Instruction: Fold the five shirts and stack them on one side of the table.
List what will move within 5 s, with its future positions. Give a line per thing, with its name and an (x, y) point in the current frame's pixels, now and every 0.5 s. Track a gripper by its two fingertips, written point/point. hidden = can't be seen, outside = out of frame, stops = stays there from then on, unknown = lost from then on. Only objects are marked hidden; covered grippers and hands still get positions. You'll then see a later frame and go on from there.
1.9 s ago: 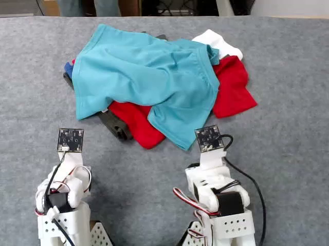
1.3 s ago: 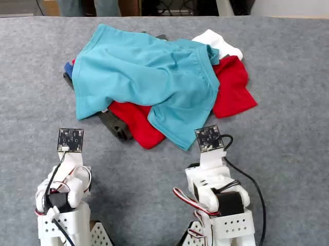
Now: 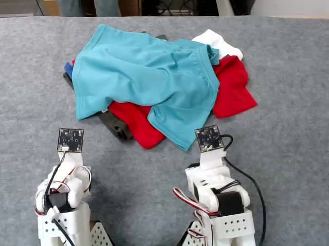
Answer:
turquoise shorts: (147, 80) (147, 80) (147, 80) (147, 80) (147, 80) (147, 80) (148, 81) (148, 83) (119, 97) (97, 115) (85, 134)
left gripper: (75, 173)/(79, 173) (75, 173)/(79, 173) (75, 173)/(79, 173) (75, 173)/(79, 173) (66, 146)/(75, 142) (67, 112)/(85, 110) (82, 106)/(97, 103) (86, 100)/(93, 100) (39, 107)/(42, 109) (14, 124)/(17, 126) (11, 147)/(14, 147)
right gripper: (195, 167)/(200, 166) (195, 167)/(200, 166) (195, 167)/(200, 166) (195, 167)/(200, 166) (195, 167)/(200, 166) (195, 167)/(200, 166) (195, 167)/(200, 166) (195, 167)/(200, 166) (188, 169)/(192, 167) (182, 162)/(187, 160) (179, 150)/(184, 148)

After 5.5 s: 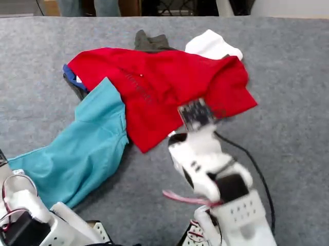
turquoise shorts: (73, 153) (71, 154) (65, 158) (61, 163) (61, 163) (56, 162) (159, 114) (236, 128) (237, 129) (237, 130) (237, 132)
red shirt: (161, 88) (161, 88) (161, 88) (161, 88) (161, 88) (161, 88) (161, 88) (161, 88) (157, 89) (154, 89) (94, 111)
dark olive garment: (126, 83) (126, 83) (126, 83) (126, 83) (126, 83) (126, 83) (126, 83) (126, 83) (126, 83) (126, 84) (99, 88)
dark blue garment: (86, 74) (86, 74) (86, 74) (86, 74) (86, 74) (86, 74) (86, 74) (86, 74) (84, 75) (82, 76) (62, 79)
left gripper: (8, 170)/(11, 167) (1, 177)/(4, 173) (0, 191)/(3, 187) outside outside outside (0, 197)/(3, 177) (32, 148)/(60, 138) (62, 134)/(81, 129) (92, 121)/(102, 119) (28, 113)/(32, 111)
right gripper: (176, 138)/(181, 136) (140, 133)/(147, 127) (117, 146)/(125, 133) (94, 153)/(103, 138) (83, 167)/(88, 159) (88, 146)/(91, 142) (214, 78)/(218, 76) (298, 122)/(301, 126) (280, 125)/(284, 127) (262, 127)/(267, 128) (255, 128)/(260, 128)

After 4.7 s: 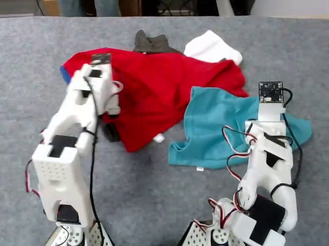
red shirt: (152, 90) (68, 125) (41, 155) stops
dark olive garment: (126, 84) (77, 98) (27, 131) stops
dark blue garment: (81, 76) (56, 79) hidden hidden hidden hidden hidden hidden hidden hidden hidden
white printed shirt: (168, 81) (168, 82) (168, 82) (168, 82) (167, 81) (167, 81) (167, 81) (154, 80) (96, 78) (24, 104) (16, 143)
left gripper: (104, 115)/(111, 115) (3, 113)/(6, 109) outside (106, 90)/(129, 86) (111, 97)/(116, 97) (47, 62)/(57, 58) (63, 80)/(81, 75) (92, 98)/(105, 96) (31, 73)/(38, 71) outside (4, 169)/(12, 163)

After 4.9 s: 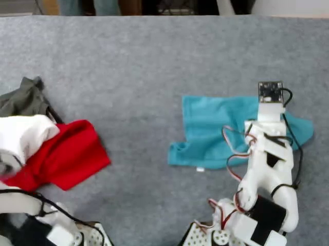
red shirt: (41, 156) (41, 156) (41, 156) (41, 156) (41, 156) (41, 156) (41, 156) (42, 154) (43, 151) (45, 149) (39, 122)
dark olive garment: (27, 131) (27, 131) (27, 131) (27, 131) (27, 131) (27, 131) (27, 131) (28, 131) (29, 130) (31, 129) (34, 125)
white printed shirt: (15, 142) (20, 145) (15, 141) (15, 138) (17, 132) (19, 127) (19, 123) (20, 118) (21, 114) (21, 109) (21, 105)
left gripper: (1, 169)/(5, 165) (16, 169)/(39, 157) (21, 167)/(30, 161) (4, 143)/(9, 139) (4, 103)/(10, 100) (3, 117)/(11, 110) (1, 145)/(10, 132) (0, 150)/(8, 137) (0, 140)/(6, 131) (0, 130)/(3, 124) outside

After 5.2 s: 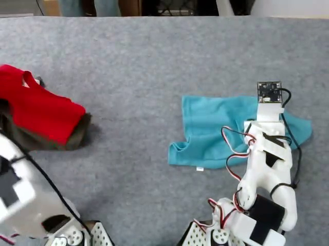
turquoise shorts: (236, 133) (236, 133) (236, 132) (242, 144) (251, 153) (254, 156) (252, 155) (237, 150) (228, 147) (229, 145) (230, 150)
red shirt: (35, 105) (28, 109) stops
dark olive garment: (36, 123) (34, 130) (34, 130) (33, 133) stops
left gripper: outside outside outside (78, 108)/(104, 107) (153, 98)/(174, 103) (189, 92)/(209, 96) (201, 111)/(219, 117) (171, 97)/(181, 100) (156, 92)/(164, 94) (163, 101)/(177, 105) (189, 109)/(208, 106)
right gripper: (255, 128)/(260, 128) (255, 128)/(260, 128) (268, 121)/(273, 121) (309, 160)/(314, 161) (294, 187)/(299, 185) (278, 195)/(283, 193) (278, 191)/(283, 190) (281, 174)/(286, 171) (284, 163)/(290, 160) (289, 162)/(294, 159) (288, 177)/(293, 175)

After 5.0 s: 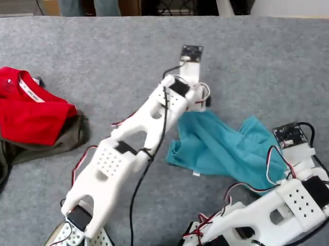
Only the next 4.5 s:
turquoise shorts: (230, 150) (230, 151) (214, 140) (188, 124) (155, 119) (157, 127) (154, 133) (140, 141) (136, 144) (139, 145)
left gripper: (189, 109)/(208, 106) (183, 110)/(192, 110) (164, 90)/(169, 91) (136, 56)/(140, 55) (80, 60)/(84, 58) (59, 110)/(64, 109) (54, 145)/(59, 143) (38, 165)/(43, 162) (37, 175)/(41, 172) (38, 176)/(42, 173)
right gripper: (288, 177)/(293, 175) (288, 177)/(293, 175) (284, 173)/(301, 166) (278, 167)/(315, 151) (232, 154)/(281, 120) (193, 160)/(219, 123) (196, 131)/(217, 113) (192, 111)/(209, 101) (187, 117)/(199, 111) (203, 126)/(210, 122)

